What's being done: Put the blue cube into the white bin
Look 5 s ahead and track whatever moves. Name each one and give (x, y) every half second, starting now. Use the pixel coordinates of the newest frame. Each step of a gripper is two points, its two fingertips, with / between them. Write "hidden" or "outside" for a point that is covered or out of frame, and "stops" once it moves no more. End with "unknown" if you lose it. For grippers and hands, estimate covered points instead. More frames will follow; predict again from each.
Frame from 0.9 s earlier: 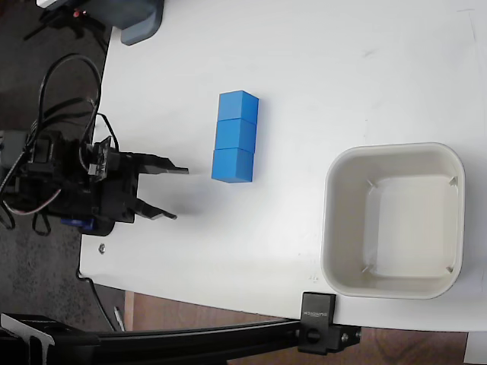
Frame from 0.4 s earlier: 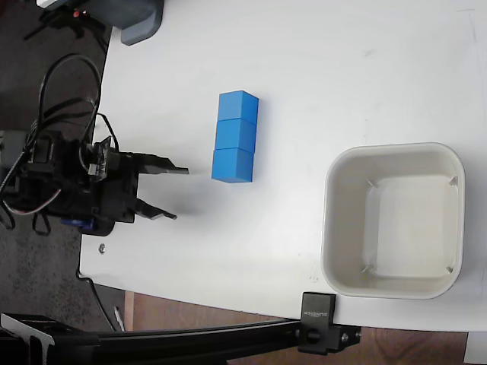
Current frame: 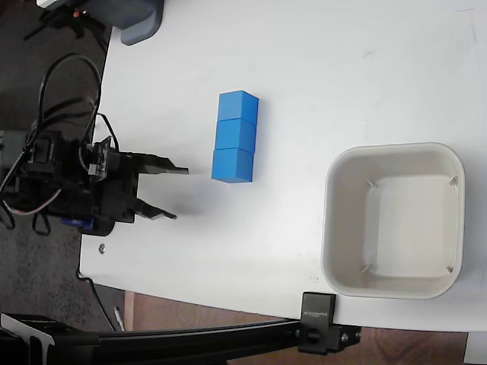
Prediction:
black robot gripper: (189, 171)/(177, 217) (177, 171)/(162, 219) (157, 166)/(146, 214) (161, 174)/(154, 211) (170, 185)/(174, 202) (192, 182)/(205, 188) (208, 174)/(230, 179) (209, 174)/(230, 179) (208, 166)/(229, 172) (212, 160)/(234, 166) (212, 161)/(237, 167)

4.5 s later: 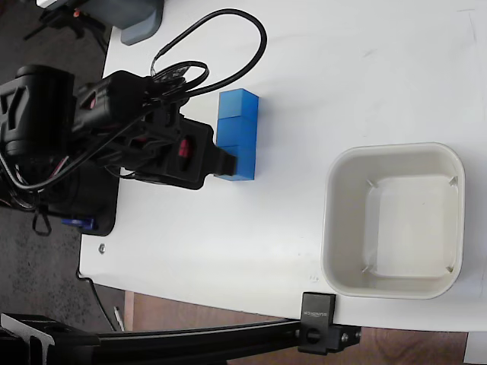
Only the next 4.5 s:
blue cube: (234, 161) (234, 161) (234, 161) (234, 161) (231, 163) (228, 177) (236, 183) (260, 192) (305, 213) (340, 230)
black robot gripper: (212, 160)/(234, 166) (212, 161)/(237, 167) (213, 161)/(240, 169) (216, 161)/(244, 169) (218, 159)/(242, 163) (214, 172)/(237, 177) (226, 173)/(240, 188) (255, 177)/(260, 205) (306, 193)/(302, 232) (346, 205)/(335, 253)

